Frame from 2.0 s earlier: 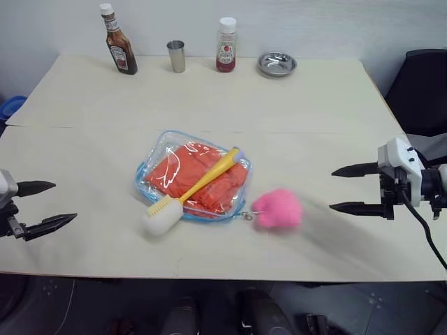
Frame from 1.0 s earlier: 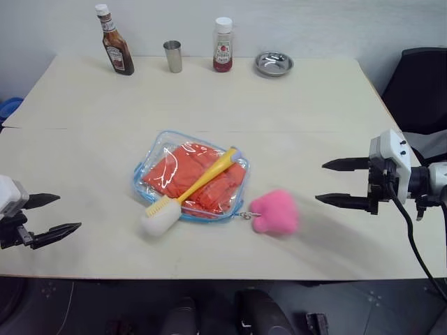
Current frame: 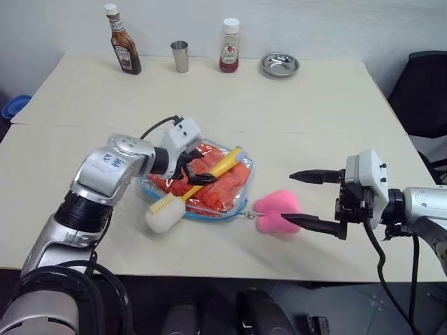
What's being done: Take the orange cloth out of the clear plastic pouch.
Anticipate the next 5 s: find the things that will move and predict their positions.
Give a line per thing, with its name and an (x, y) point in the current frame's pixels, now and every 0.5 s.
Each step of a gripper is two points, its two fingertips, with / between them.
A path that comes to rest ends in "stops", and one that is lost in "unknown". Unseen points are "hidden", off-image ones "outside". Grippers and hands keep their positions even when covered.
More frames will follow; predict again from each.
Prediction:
yellow-handled sponge brush: (191, 193) (185, 181) (145, 173) (70, 201) (39, 212) (39, 212) hidden (39, 212) stops
clear plastic pouch with blue trim: (195, 177) (196, 176) (197, 174) (198, 174) (198, 174) (199, 174) (200, 174) (198, 189) (198, 190) stops
orange cloth: (198, 179) (199, 178) (200, 176) (201, 176) (201, 176) (202, 176) (203, 175) (198, 189) stops
left gripper: (205, 155)/(218, 179) (201, 164)/(208, 177) (163, 161)/(167, 163) (94, 183)/(98, 184) (62, 157)/(85, 178) (137, 159)/(140, 182) (156, 170)/(155, 175) (156, 209)/(155, 213) (160, 211)/(160, 218) (152, 208)/(156, 230) (172, 193)/(175, 217)
right gripper: (288, 177)/(280, 214) (285, 174)/(277, 213) (271, 171)/(266, 212) (253, 172)/(253, 213) (258, 173)/(256, 213) (265, 175)/(260, 214) (269, 175)/(261, 214) (268, 176)/(261, 214) (278, 182)/(270, 217) (303, 195)/(284, 211) (293, 202)/(284, 204)

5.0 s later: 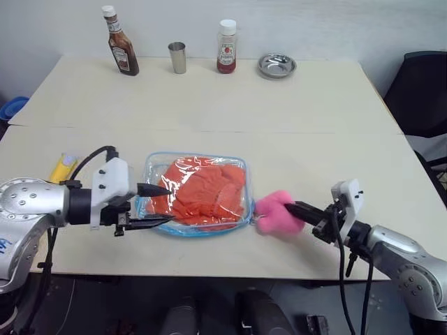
clear plastic pouch with blue trim: (197, 193) (197, 193) (197, 193) (197, 193) (197, 193) (197, 193) (197, 193) (197, 192) (198, 192) (215, 185) (220, 190)
orange cloth: (199, 193) (199, 193) (199, 193) (199, 193) (199, 193) (199, 193) (200, 192) (200, 192) (201, 191) (218, 186) (222, 191)
pink plush keychain: (279, 213) (273, 219) (253, 225) (237, 230) (242, 231) (241, 233) (235, 235) (229, 236) (223, 237) (156, 223) (125, 208)
left gripper: (172, 193)/(175, 217) (185, 190)/(187, 215) (185, 190)/(187, 215) (187, 192)/(188, 216) (218, 202)/(214, 225) (233, 216)/(228, 236) (224, 224)/(222, 237) (216, 226)/(215, 238) (208, 229)/(207, 239) (142, 220)/(144, 225) (111, 205)/(114, 209)
right gripper: (293, 202)/(284, 204) (279, 207)/(274, 218) (249, 214)/(251, 236) (228, 213)/(237, 253) (268, 187)/(272, 232) (284, 188)/(287, 235) (274, 198)/(277, 233) (260, 206)/(263, 225) (246, 214)/(249, 218) (263, 210)/(266, 214) (271, 213)/(275, 219)

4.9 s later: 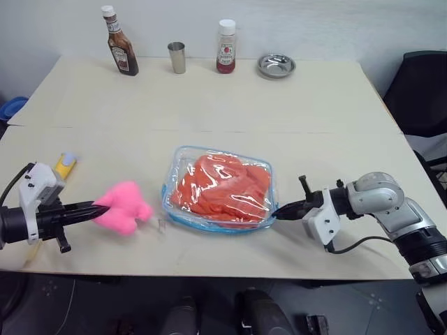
clear plastic pouch with blue trim: (220, 190) (220, 190) (227, 191) (227, 190) (236, 185) (242, 176) (239, 171) (236, 170) (236, 170) (229, 161) (219, 154)
orange cloth: (222, 191) (222, 191) (229, 191) (229, 189) (236, 182) (244, 174) (242, 170) (239, 169) (238, 167) (252, 202) (285, 232)
pink plush keychain: (122, 208) (134, 209) (139, 208) (139, 210) (154, 214) (174, 215) (178, 215) (180, 214) (184, 214) (184, 205) (179, 200)
left gripper: (108, 205)/(110, 208) (120, 204)/(127, 214) (137, 173)/(142, 194) (189, 203)/(185, 220) (204, 201)/(204, 210) (219, 193)/(221, 197) (222, 190)/(224, 193) (224, 190)/(226, 194) (225, 187)/(227, 191) (207, 169)/(209, 172) (187, 161)/(189, 163)
right gripper: (271, 214)/(275, 218) (272, 206)/(279, 226) (277, 195)/(279, 235) (272, 201)/(270, 240) (272, 200)/(268, 233) (255, 205)/(253, 220) (247, 186)/(239, 207) (236, 176)/(231, 199) (232, 186)/(230, 194) (259, 225)/(257, 229) (308, 248)/(307, 252)

